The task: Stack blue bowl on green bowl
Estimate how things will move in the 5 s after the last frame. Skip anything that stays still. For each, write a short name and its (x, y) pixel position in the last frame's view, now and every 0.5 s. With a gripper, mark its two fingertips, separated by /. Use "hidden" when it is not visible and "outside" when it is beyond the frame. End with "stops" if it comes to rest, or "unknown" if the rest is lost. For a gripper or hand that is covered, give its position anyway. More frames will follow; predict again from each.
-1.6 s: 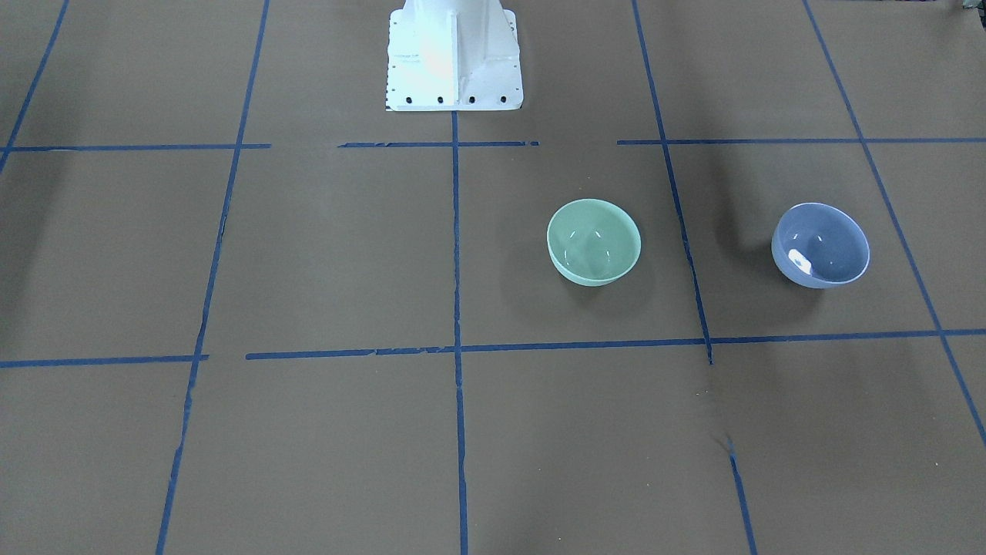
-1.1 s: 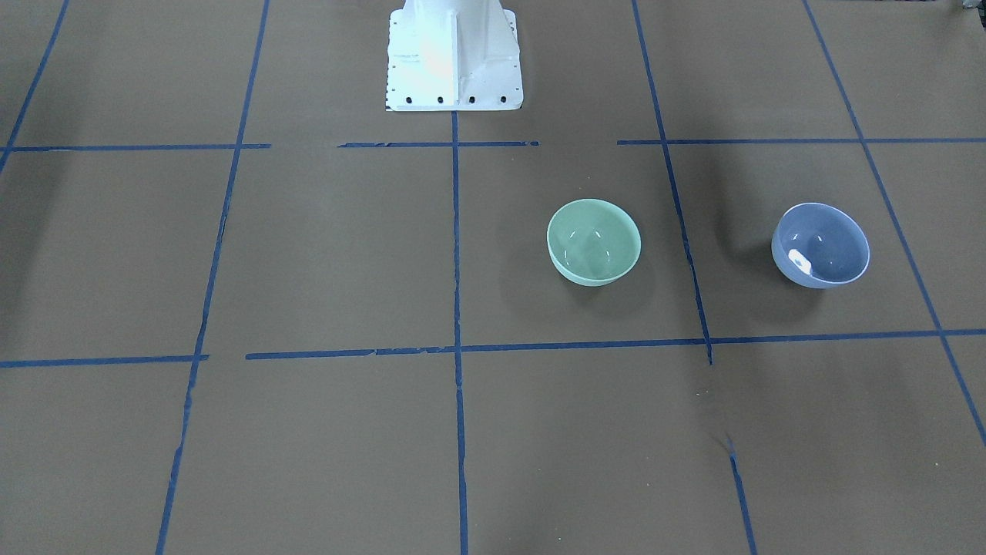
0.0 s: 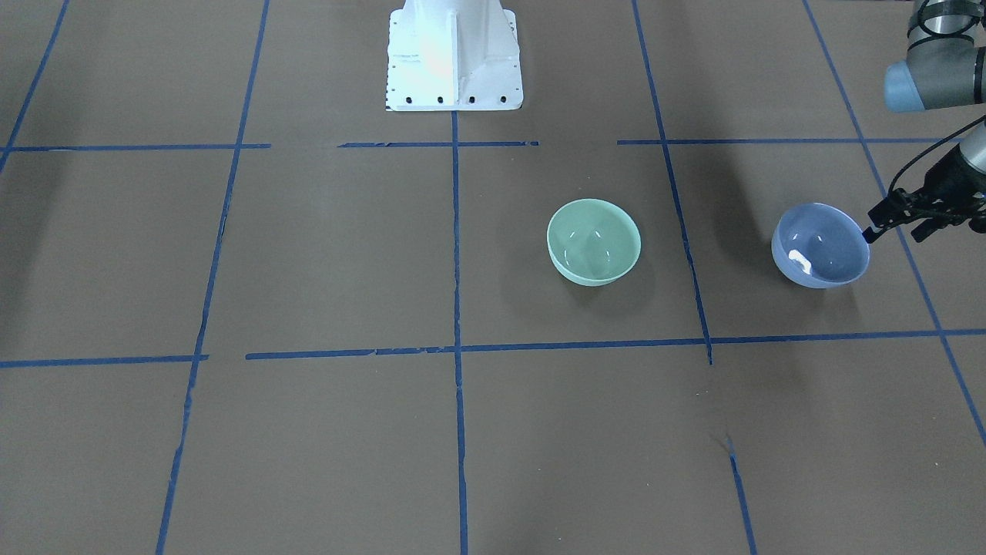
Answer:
blue bowl: (820, 245) (820, 239) (820, 233) (830, 216) (873, 170) (830, 145) (730, 135) (655, 147) (619, 190) (599, 215) (599, 221)
robot's left gripper: (914, 239)/(868, 239) (878, 241)/(833, 240) (855, 244)/(841, 243) (860, 227)/(858, 226) (917, 185)/(914, 184) (929, 131)/(926, 131) (787, 129)/(784, 128) (677, 157)/(675, 157) (644, 202)/(641, 202) (636, 211)/(634, 212) (638, 217)/(636, 217)

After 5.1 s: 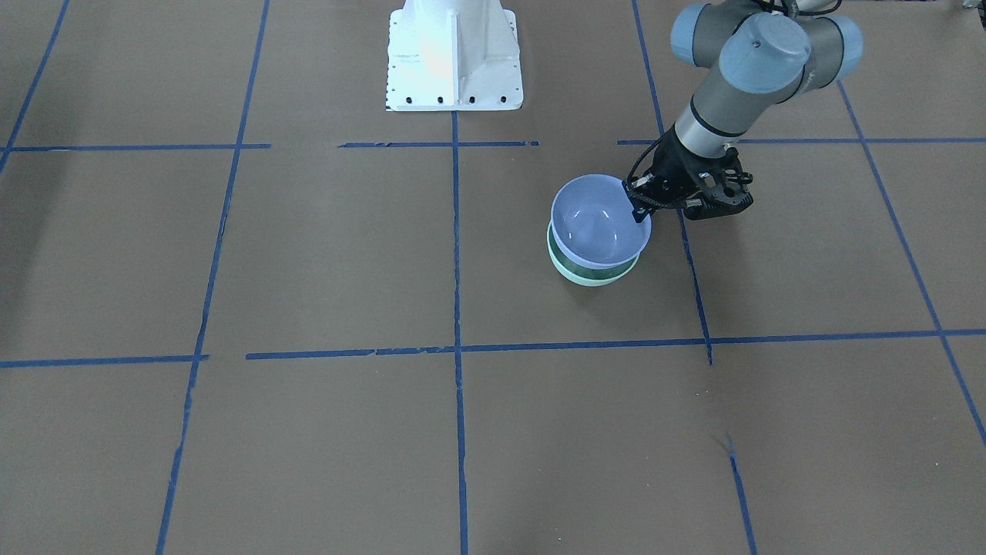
robot's left gripper: (638, 217)/(636, 217) (651, 218)/(623, 221) (663, 211)/(614, 213) (756, 218)/(695, 212) (929, 224)/(855, 211) outside outside stops

